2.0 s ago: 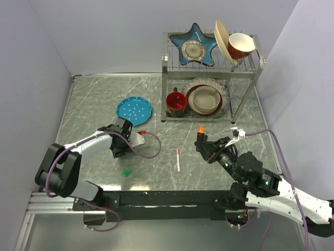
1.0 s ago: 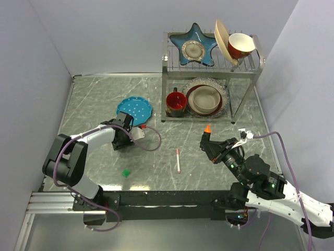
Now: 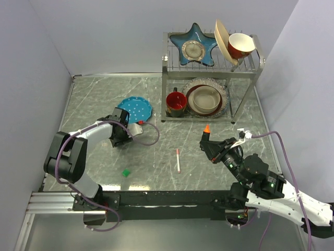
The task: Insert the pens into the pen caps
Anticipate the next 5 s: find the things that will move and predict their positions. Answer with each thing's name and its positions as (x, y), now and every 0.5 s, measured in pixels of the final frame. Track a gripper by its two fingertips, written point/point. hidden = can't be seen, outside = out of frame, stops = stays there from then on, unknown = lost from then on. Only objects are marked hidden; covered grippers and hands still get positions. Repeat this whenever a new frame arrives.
black highlighter with orange tip: (205, 138) (207, 138) (208, 138) (210, 139) (210, 139) (191, 145) (170, 148) (152, 144) (145, 142) (143, 142) (142, 138)
orange pen cap: hidden hidden hidden (118, 146) (120, 148) (129, 136) (137, 128) (139, 129) (139, 130) (138, 132) (137, 127)
robot's left gripper: (114, 133)/(117, 144) (115, 138)/(118, 144) (118, 141)/(121, 147) (119, 142)/(122, 147) (121, 144)/(123, 147) (128, 133)/(132, 136) (136, 124)/(139, 125) (137, 125)/(139, 124) (137, 127)/(139, 125) (136, 130)/(138, 128) (135, 135)/(141, 131)
robot's right gripper: (201, 141)/(203, 140) (203, 141)/(204, 140) (205, 141)/(206, 140) (206, 142)/(207, 142) (206, 142)/(208, 142) (193, 147)/(194, 146) (167, 156)/(169, 155) (146, 147)/(148, 146) (144, 146)/(145, 145) (142, 145)/(144, 144) (141, 141)/(143, 140)

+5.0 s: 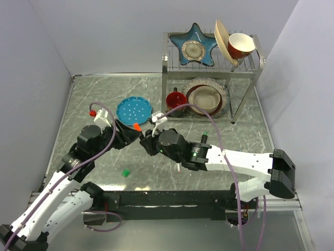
black highlighter with orange tip: (142, 138) (150, 144) (153, 151) (152, 154) (150, 157) (148, 154) (148, 150) (151, 147) (152, 148) (156, 151) (160, 154)
orange pen cap: (137, 127) (146, 134) (149, 141) (148, 145) (145, 148) (142, 145) (143, 140) (151, 136) (150, 137) (155, 140) (160, 144)
robot's left gripper: (134, 135)/(141, 132) (135, 132)/(141, 136) (141, 132)/(143, 140) (145, 135)/(145, 143) (146, 142)/(146, 145) (143, 145)/(143, 145) (143, 137)/(143, 137) (153, 131)/(153, 131) (152, 135)/(152, 136) (152, 131)/(152, 132) (159, 137)/(160, 138)
robot's right gripper: (141, 141)/(143, 140) (150, 145)/(151, 143) (152, 156)/(153, 154) (151, 160)/(152, 158) (149, 162)/(149, 161) (146, 162)/(147, 160) (147, 152)/(148, 150) (150, 149)/(150, 147) (150, 152)/(150, 150) (151, 149)/(152, 147) (174, 153)/(179, 146)

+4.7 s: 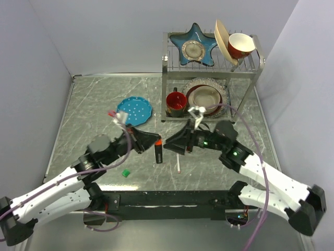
black highlighter with orange tip: (159, 152) (162, 156) (165, 160) (165, 163) stops
orange pen cap: (158, 141) (162, 146) (165, 151) (166, 154) stops
black highlighter with green tip: hidden hidden (204, 140) (204, 140) hidden (204, 140) (204, 140) (196, 139) (184, 136) (175, 134) (169, 134)
robot's left gripper: (159, 135)/(159, 135) (160, 144)/(161, 144) (166, 147)/(167, 146) (165, 150)/(168, 150) (158, 137)/(167, 137) (135, 128)/(151, 126) (131, 129)/(148, 130) (128, 128)/(144, 130) (137, 134)/(148, 134) (151, 141)/(158, 145) (156, 141)/(163, 145)
robot's right gripper: (163, 146)/(165, 141) (178, 153)/(186, 146) (181, 153)/(190, 146) (185, 149)/(195, 145) (192, 140)/(206, 142) (201, 135)/(213, 140) (199, 139)/(208, 142) (201, 140)/(206, 142) (189, 140)/(194, 141) (173, 135)/(177, 136) (167, 136)/(171, 136)

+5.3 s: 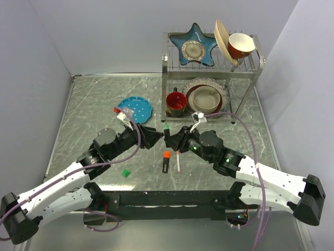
black highlighter with green tip: (167, 135) (166, 140) (168, 145) (169, 149) (174, 148) (180, 146) (185, 144) stops
robot's left gripper: (155, 129)/(163, 133) (164, 134)/(167, 135) (169, 140)/(170, 141) (168, 144)/(168, 144) (167, 145)/(167, 146) (149, 133)/(155, 132) (125, 151)/(130, 139) (122, 177)/(127, 165) (122, 175)/(128, 161) (126, 174)/(132, 160) (130, 171)/(135, 157)
robot's right gripper: (166, 138)/(169, 137) (164, 143)/(168, 141) (167, 150)/(173, 145) (166, 160)/(167, 156) (163, 159)/(163, 159) (174, 155)/(174, 154) (180, 152)/(180, 151) stops

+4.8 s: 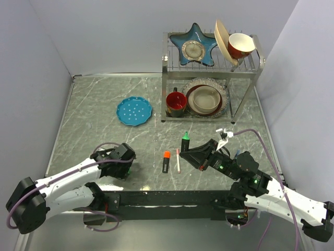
black highlighter with green tip: (185, 144) (185, 144) (186, 145) (186, 145) (186, 145) (188, 145) (186, 146) (180, 147) (165, 154) (160, 153) (161, 151)
green pen cap: (126, 173) hidden hidden (122, 166) (120, 167) hidden hidden hidden (152, 132) (155, 135) (157, 139)
robot's left gripper: (128, 173)/(134, 158) (131, 170)/(136, 155) (124, 170)/(129, 155) (119, 167)/(122, 153) (119, 168)/(122, 157) (120, 169)/(122, 160) (120, 166)/(121, 162) (125, 156)/(127, 153) (150, 135)/(153, 132) (155, 137)/(158, 135) (157, 141)/(160, 140)
robot's right gripper: (180, 152)/(181, 151) (180, 153)/(181, 152) (181, 153)/(182, 152) (181, 153)/(182, 152) (181, 153)/(182, 152) (183, 153)/(183, 152) (184, 153)/(185, 152) (177, 154)/(178, 153) (163, 161)/(164, 160) (159, 160)/(160, 159) (159, 158)/(160, 157)

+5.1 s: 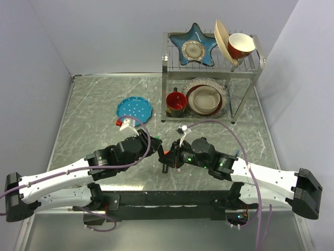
black highlighter with green tip: (161, 151) (161, 151) (160, 149) (159, 156) (158, 160) (160, 162) (165, 158) (171, 148) (175, 142) stops
green pen cap: (157, 140) (157, 140) (157, 139) (156, 146) (155, 151) (157, 153) (161, 149) (166, 139) (169, 134) (170, 133) (173, 133)
robot's left gripper: (157, 142)/(161, 141) (156, 142)/(162, 142) (148, 142)/(157, 144) (153, 140)/(160, 147) (154, 139)/(160, 146) (162, 147)/(163, 148) (165, 142)/(166, 143) (169, 132)/(170, 133) (172, 129)/(172, 130) (179, 123)/(179, 123) (175, 131)/(176, 132)
robot's right gripper: (160, 158)/(161, 157) (160, 158)/(161, 157) (159, 157)/(159, 156) (158, 165)/(159, 164) (157, 170)/(157, 168) (158, 172)/(158, 171) (165, 164)/(165, 162) (171, 154)/(171, 152) (176, 145)/(175, 144) (176, 142)/(176, 140) (174, 147)/(174, 145)

